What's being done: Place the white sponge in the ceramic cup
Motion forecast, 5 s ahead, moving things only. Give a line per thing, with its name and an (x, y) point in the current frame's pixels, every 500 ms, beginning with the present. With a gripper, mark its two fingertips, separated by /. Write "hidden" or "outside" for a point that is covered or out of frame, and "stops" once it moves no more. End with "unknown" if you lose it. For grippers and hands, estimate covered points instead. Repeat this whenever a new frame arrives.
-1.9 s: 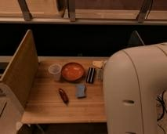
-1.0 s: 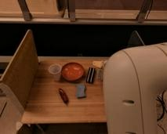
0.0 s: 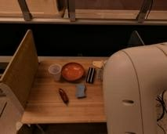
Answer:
robot's right gripper: (93, 63)/(108, 62) (101, 65)/(117, 63) (96, 73)/(113, 70) (81, 85)/(97, 81) (77, 88)/(93, 84) (78, 87)/(94, 83) (75, 89)/(90, 86) (74, 88)/(89, 86) (74, 88)/(88, 86) (76, 87)/(84, 86) (79, 87)/(80, 87)

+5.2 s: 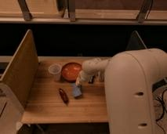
blue-grey sponge: (77, 90) (76, 84) (78, 72) (79, 71) (76, 57) (64, 60) (57, 63) (58, 64) (58, 63) (58, 61) (56, 59)
robot's right gripper: (79, 84)/(80, 84) (78, 77)/(79, 77) (80, 65)/(81, 64) (80, 63)/(81, 62) (77, 52)/(78, 51) (65, 55)/(66, 54) (57, 58)/(58, 57) (59, 58)/(60, 57) (56, 60)/(57, 59) (56, 58)/(56, 57) (57, 53)/(57, 52)

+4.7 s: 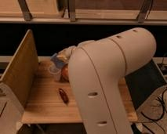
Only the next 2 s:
blue-grey sponge: (58, 61) (54, 57) (53, 59) stops
robot's right gripper: (58, 56)/(58, 55) (55, 52)/(56, 51) (53, 54)/(54, 53) (53, 54)/(54, 53) (51, 58)/(56, 50)

